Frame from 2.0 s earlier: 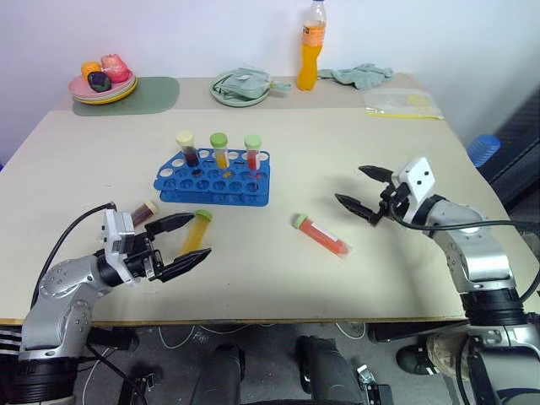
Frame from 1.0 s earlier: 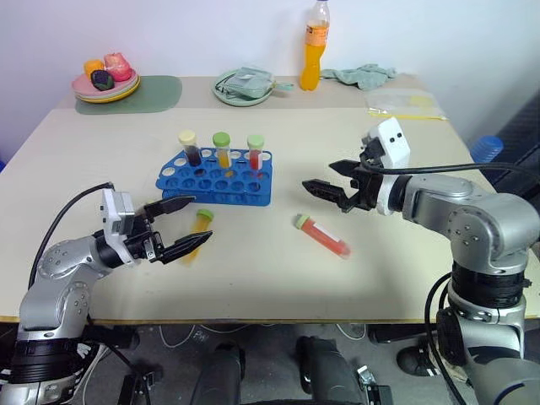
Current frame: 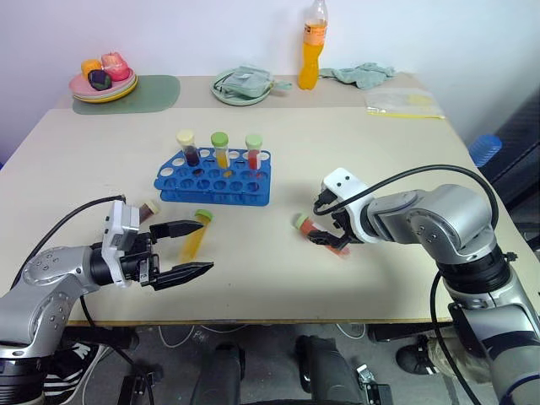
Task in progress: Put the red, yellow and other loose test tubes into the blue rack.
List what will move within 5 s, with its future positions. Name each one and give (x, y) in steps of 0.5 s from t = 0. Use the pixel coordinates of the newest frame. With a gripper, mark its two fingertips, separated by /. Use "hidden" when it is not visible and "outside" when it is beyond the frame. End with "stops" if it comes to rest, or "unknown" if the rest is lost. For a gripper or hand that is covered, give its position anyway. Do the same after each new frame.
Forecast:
red test tube with light green cap: (322, 235) (322, 235) (316, 238) (270, 182) (245, 160) (244, 162) (242, 164) (238, 166) (233, 167) stops
yellow test tube with green cap: (193, 238) (193, 238) (193, 238) (191, 238) (188, 240) (186, 241) (185, 241) stops
dark brown test tube with cream cap: (131, 221) (131, 221) (131, 221) (127, 223) (124, 224) (121, 225) (120, 225) stops
left gripper: (204, 224)/(214, 264) (211, 219)/(223, 258) (209, 224)/(221, 262) (203, 218)/(216, 255) (180, 203)/(198, 236) (168, 199)/(188, 234) (166, 201)/(186, 234) (164, 202)/(185, 235) (164, 202)/(185, 235) (164, 198)/(186, 231) (165, 196)/(186, 228)
right gripper: (307, 235)/(328, 217) (310, 248)/(332, 224) (308, 240)/(321, 227) (264, 188)/(277, 177) (235, 161)/(253, 153) (234, 162)/(250, 153) (233, 164)/(249, 156) (230, 165)/(245, 157) (224, 166)/(240, 160) (223, 168)/(238, 161) (215, 180)/(246, 158)

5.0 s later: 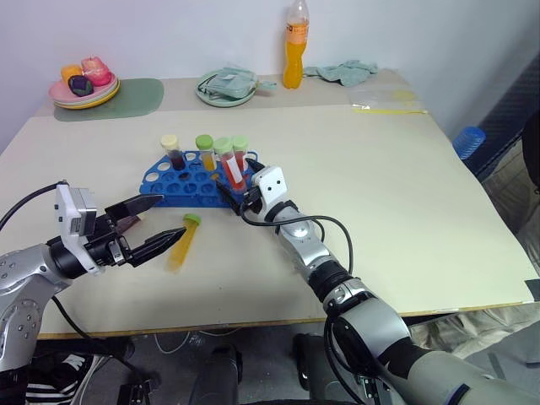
red test tube with light green cap: (231, 166) (231, 166) (231, 166) (231, 166) (231, 166) (232, 165) (235, 166) (236, 167) (237, 168) (237, 171) (237, 179)
left gripper: (165, 196)/(186, 228) (170, 196)/(192, 227) (173, 195)/(195, 227) (175, 196)/(198, 227) (176, 197)/(199, 227) (175, 192)/(199, 224) (175, 191)/(199, 223) (176, 188)/(199, 220) (176, 186)/(200, 218) (176, 185)/(200, 216) (174, 189)/(198, 220)
right gripper: (215, 180)/(246, 158) (221, 183)/(249, 157) (223, 178)/(250, 154) (216, 172)/(241, 152) (218, 165)/(234, 153) (222, 162)/(237, 154) (224, 163)/(241, 156) (226, 164)/(243, 158) (228, 166)/(244, 159) (229, 169)/(244, 162) (237, 182)/(254, 170)

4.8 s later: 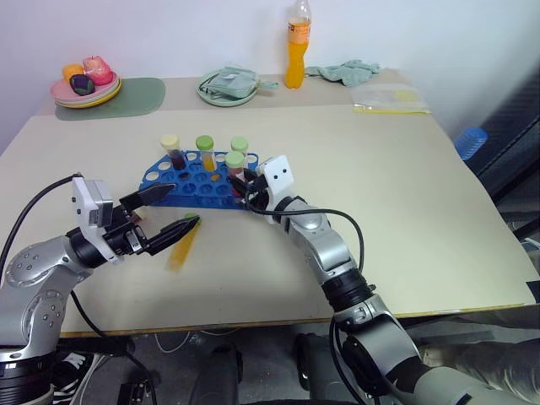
red test tube with light green cap: (237, 177) (237, 181) (240, 181) (242, 181) (243, 181) (244, 180) (247, 180) (250, 180) stops
yellow test tube with green cap: (182, 242) (182, 242) (185, 241) (188, 240) (188, 240) (188, 232) (187, 196) (186, 159) (194, 147) (217, 165) (217, 169)
dark brown test tube with cream cap: (116, 227) (116, 227) (120, 226) (123, 225) (124, 224) (124, 224) hidden hidden hidden (133, 220) (133, 220)
left gripper: (176, 185)/(200, 216) (171, 195)/(196, 225) (158, 206)/(187, 226) (157, 213)/(185, 225) (173, 218)/(196, 228) (183, 218)/(203, 231) (181, 188)/(201, 198) (178, 158)/(199, 164) (186, 148)/(205, 153) (208, 166)/(225, 169) (208, 171)/(228, 174)
right gripper: (229, 175)/(244, 169) (249, 192)/(268, 172) (256, 222)/(266, 183) (259, 246)/(261, 196) (255, 255)/(257, 204) (254, 252)/(257, 202) (257, 249)/(261, 200) (259, 246)/(265, 199) (263, 239)/(272, 194) (267, 228)/(279, 186) (268, 224)/(281, 182)

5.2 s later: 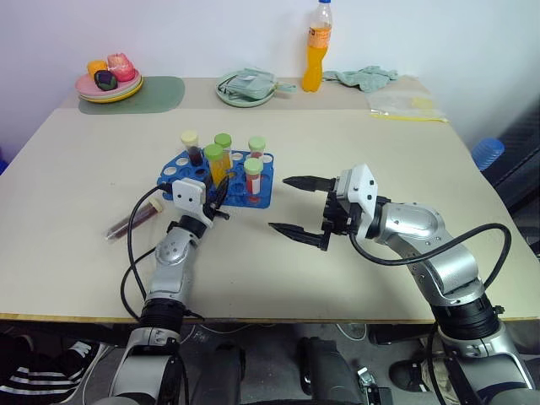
red test tube with light green cap: (252, 180) (250, 180) (250, 180) (244, 180) (244, 180) (240, 180) (247, 180) stops
yellow test tube with green cap: (217, 170) (216, 178) (216, 178) (209, 178) (209, 178) (205, 179) (213, 178) stops
dark brown test tube with cream cap: (133, 220) hidden (132, 220) (125, 223) (128, 225) (112, 205) (128, 175) (158, 166) (180, 160) (178, 170) (179, 175)
left gripper: (208, 173)/(229, 175) (171, 170)/(206, 187) (104, 200)/(124, 216) (126, 208)/(143, 225) (126, 217)/(139, 229) (106, 198)/(123, 209) (120, 171)/(140, 176) (150, 161)/(168, 164) (170, 155)/(189, 157) (170, 167)/(187, 168) (159, 159)/(192, 171)
right gripper: (268, 223)/(282, 181) (268, 222)/(282, 181) (261, 219)/(274, 176) (262, 220)/(276, 178) (264, 217)/(278, 176) (267, 217)/(282, 175) (272, 220)/(286, 180) (274, 229)/(287, 189) (276, 233)/(288, 193) (277, 231)/(289, 191) (275, 228)/(288, 187)

